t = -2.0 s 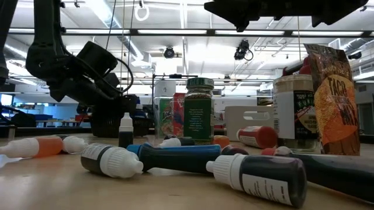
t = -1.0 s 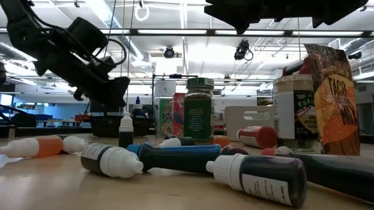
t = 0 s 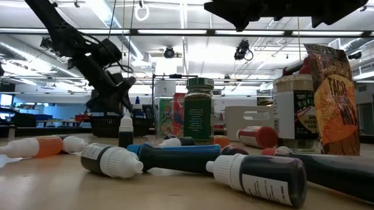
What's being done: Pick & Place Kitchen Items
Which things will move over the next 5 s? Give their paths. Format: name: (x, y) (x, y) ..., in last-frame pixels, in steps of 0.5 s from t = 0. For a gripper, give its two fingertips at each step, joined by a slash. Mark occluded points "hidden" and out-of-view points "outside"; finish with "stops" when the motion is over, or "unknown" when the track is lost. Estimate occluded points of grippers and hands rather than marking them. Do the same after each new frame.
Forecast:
robot's left gripper: (123, 114)/(131, 110) (127, 113)/(134, 110) (126, 114)/(131, 111) (132, 117)/(135, 115) (136, 115)/(136, 115) (126, 106)/(131, 102) (119, 112)/(127, 109) (114, 117)/(122, 114) (111, 121)/(120, 118) (105, 123)/(113, 122) (114, 121)/(122, 118)

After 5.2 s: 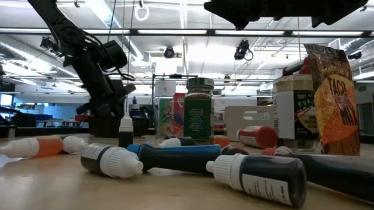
dark bottle with black nozzle: hidden hidden hidden hidden hidden hidden hidden hidden hidden (119, 73) (119, 61)
robot's left gripper: (115, 128)/(123, 125) (122, 126)/(127, 125) (118, 122)/(121, 125) (117, 121)/(122, 124) (115, 125)/(121, 126) (117, 133)/(123, 134) (122, 130)/(125, 130) (124, 124)/(128, 124) (124, 81)/(129, 79) (122, 74)/(125, 70) (127, 61)/(127, 57)
robot's right gripper: outside/(204, 6) outside/(204, 7) (206, 0)/(204, 10) (206, 1)/(204, 11) (206, 1)/(204, 11) (206, 1)/(204, 11) (207, 2)/(204, 12) (207, 2)/(204, 12) (207, 4)/(204, 13) outside/(202, 2) outside

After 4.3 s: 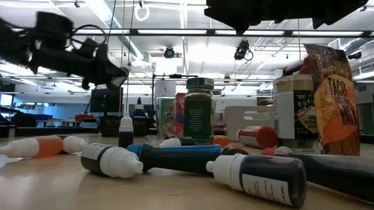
dark bottle with black nozzle: (119, 78) (119, 65) (119, 53) (117, 37) (115, 31) (114, 27) (115, 23) (116, 20) (125, 36) (128, 41) (129, 43)
robot's left gripper: (122, 77)/(126, 73) (124, 71)/(127, 67) (127, 55)/(126, 51) (123, 34)/(120, 28) (123, 32)/(119, 26) (121, 24)/(117, 17) (122, 19)/(118, 13) (124, 18)/(120, 11) (128, 29)/(123, 20) (128, 31)/(124, 22) (129, 33)/(125, 24)
robot's right gripper: (207, 3)/(204, 12) outside outside (133, 21)/(143, 31) (109, 29)/(121, 41) (111, 25)/(118, 36) (110, 28)/(115, 36) (110, 26)/(114, 33) (123, 45)/(127, 49) (134, 59)/(138, 61) (130, 53)/(135, 57)

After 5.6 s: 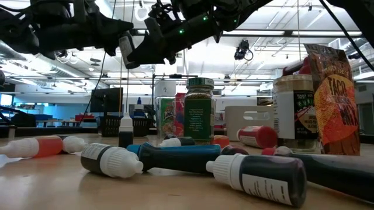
dark bottle with black nozzle: (127, 48) (127, 48) (129, 50) (128, 61) (121, 86) (125, 104) (130, 113) (131, 116) stops
robot's left gripper: (136, 31)/(133, 25) (136, 32)/(134, 27) (137, 35)/(135, 30) (135, 53)/(137, 50) (127, 76)/(131, 75) (132, 93)/(136, 92) (138, 102)/(142, 101) (138, 104)/(144, 104) (139, 96)/(146, 95) (140, 51)/(141, 45) (123, 2)/outside
robot's right gripper: (128, 58)/(133, 61) (128, 58)/(133, 61) (130, 60)/(135, 63) (141, 76)/(149, 78) (138, 75)/(146, 80) (134, 70)/(140, 76) (132, 65)/(136, 73) (132, 65)/(136, 73) (131, 64)/(135, 72) (149, 41)/(149, 53) (172, 22)/(171, 35)

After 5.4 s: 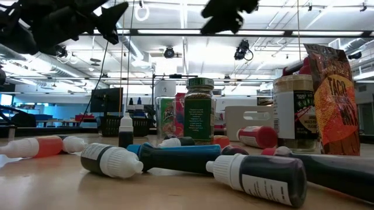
red squeeze bottle: (257, 136) (257, 136) (257, 136) (257, 136) (257, 136) (255, 135) (227, 94) (180, 47) (170, 39) (170, 41) (168, 38)
seasoning jar with black label: (296, 114) (296, 114) (296, 114) (296, 114) (296, 114) (307, 114) stops
robot's left gripper: (128, 4)/outside (136, 19)/(130, 9) (138, 23)/(134, 15) (138, 26)/(135, 19) (139, 33)/(137, 27) (139, 33)/(137, 27) (139, 33)/(137, 27) (139, 30)/(135, 24) (164, 30)/(158, 21) (176, 27)/(171, 17) (176, 22)/(171, 13)
robot's right gripper: (205, 17)/(203, 34) (217, 53)/(225, 64) (230, 69)/(243, 82) (243, 107)/(264, 117) (242, 137)/(265, 141) (247, 145)/(261, 146) (214, 97)/(224, 104) (165, 42)/(168, 48) (159, 37)/(161, 42) (160, 40)/(162, 45) (156, 29)/(159, 35)

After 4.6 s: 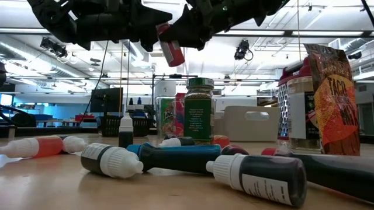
red squeeze bottle: (169, 41) (167, 37) (165, 35) (154, 43) (133, 59) (117, 88) (118, 104) (126, 112) (121, 114) stops
robot's left gripper: (176, 27)/(171, 17) (176, 23)/(171, 14) (175, 23)/(171, 16) (164, 39)/(163, 34) (138, 38)/(142, 36) (122, 81)/(127, 79) (123, 101)/(128, 101) (133, 106)/(139, 106) (128, 110)/(134, 109) (128, 110)/(133, 110) (133, 107)/(137, 106)
robot's right gripper: (159, 37)/(161, 42) (156, 30)/(159, 36) (156, 30)/(160, 37) (162, 46)/(169, 56) stops

